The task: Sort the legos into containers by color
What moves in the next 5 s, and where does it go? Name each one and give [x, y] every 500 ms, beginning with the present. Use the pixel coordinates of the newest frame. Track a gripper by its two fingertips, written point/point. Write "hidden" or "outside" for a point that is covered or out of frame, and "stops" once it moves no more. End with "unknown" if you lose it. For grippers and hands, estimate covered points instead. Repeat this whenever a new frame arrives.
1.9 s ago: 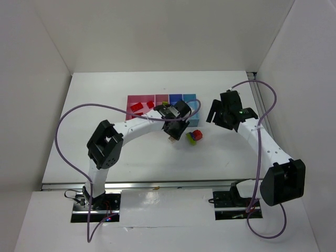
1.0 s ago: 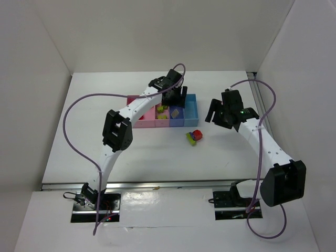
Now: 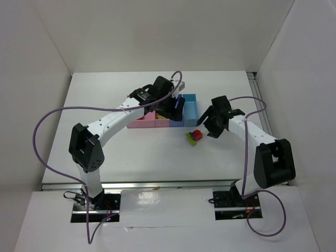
lime green lego brick: [191, 139] [191, 139] [191, 139] [192, 141] [196, 134] [196, 125] [196, 126] [196, 126] [195, 126] [190, 124] [170, 116]
dark purple lego plate: [193, 137] [193, 137] [193, 137] [194, 139] [199, 131] [200, 122] [200, 124] [199, 124] [198, 123] [200, 120] [205, 114]
red rounded flower lego: [197, 135] [197, 135] [197, 135] [197, 136] [201, 128] [200, 115] hidden hidden [198, 116] [200, 113] [205, 106]
robot's left gripper: [170, 115]/[181, 119] [168, 118]/[179, 123] [167, 118]/[178, 123] [167, 118]/[178, 122] [169, 120]/[179, 125] [182, 123]/[191, 131] [190, 121]/[198, 128] [187, 123]/[196, 130] [191, 124]/[195, 127] [186, 127]/[189, 129] [164, 114]/[169, 115]
robot's right gripper: [197, 125]/[208, 134] [195, 127]/[205, 136] [195, 130]/[202, 137] [193, 133]/[201, 140] [198, 129]/[203, 133] [197, 116]/[202, 119] [195, 117]/[201, 120] [195, 116]/[201, 119] [194, 116]/[199, 118] [199, 112]/[205, 115] [203, 106]/[209, 110]

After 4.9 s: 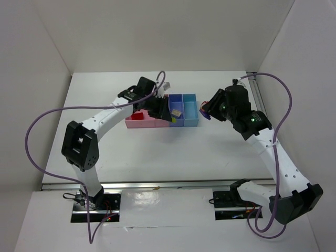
lime green lego brick: [172, 119] [162, 106] [162, 112] stops
dark purple lego plate: [205, 114] [204, 113] [200, 114] [199, 111] [197, 108] [196, 105] [196, 105] [196, 106] [196, 106] [196, 107] [189, 115]
red rounded flower lego: [205, 107] [205, 106] [200, 108] [199, 104] [196, 100] [193, 96] [193, 96] [193, 97] [193, 97] [192, 98] [205, 87]
robot's left gripper: [166, 119]/[171, 120] [158, 102]/[163, 102] [157, 104]/[170, 106] [177, 108]/[185, 110] [183, 111]/[187, 112] [180, 109]/[182, 108] [187, 107]/[187, 105] [193, 107]/[193, 105] [194, 105]/[194, 104] [192, 108]/[192, 106] [187, 113]/[187, 112]
robot's right gripper: [203, 107]/[209, 110] [203, 106]/[209, 109] [198, 108]/[204, 111] [198, 101]/[202, 105] [193, 101]/[196, 104] [193, 97]/[195, 99] [193, 98]/[194, 99] [193, 98]/[194, 99] [193, 97]/[194, 99] [192, 98]/[194, 100] [202, 89]/[205, 92]

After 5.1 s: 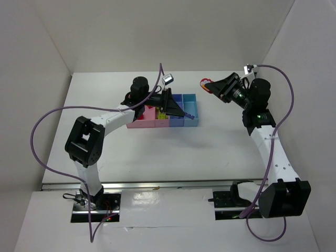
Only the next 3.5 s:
dark purple lego plate: [188, 115] [164, 102] [132, 87] [141, 89] [176, 95] [191, 99] [190, 102] [189, 108]
red rounded flower lego: [207, 85] [194, 86] [161, 96] [148, 106] [147, 111] stops
robot's left gripper: [184, 116]/[185, 114] [155, 97]/[158, 95] [122, 87]/[126, 85] [121, 89]/[126, 86] [168, 93]/[173, 92] [184, 101]/[189, 101] [182, 99]/[195, 97] [175, 96]/[188, 96]
robot's right gripper: [206, 84]/[209, 87] [195, 85]/[200, 88] [149, 100]/[154, 100] [142, 102]/[156, 101] [213, 85]/[228, 93] [227, 95]/[241, 104] [224, 98]/[238, 108] [230, 102]/[245, 113]

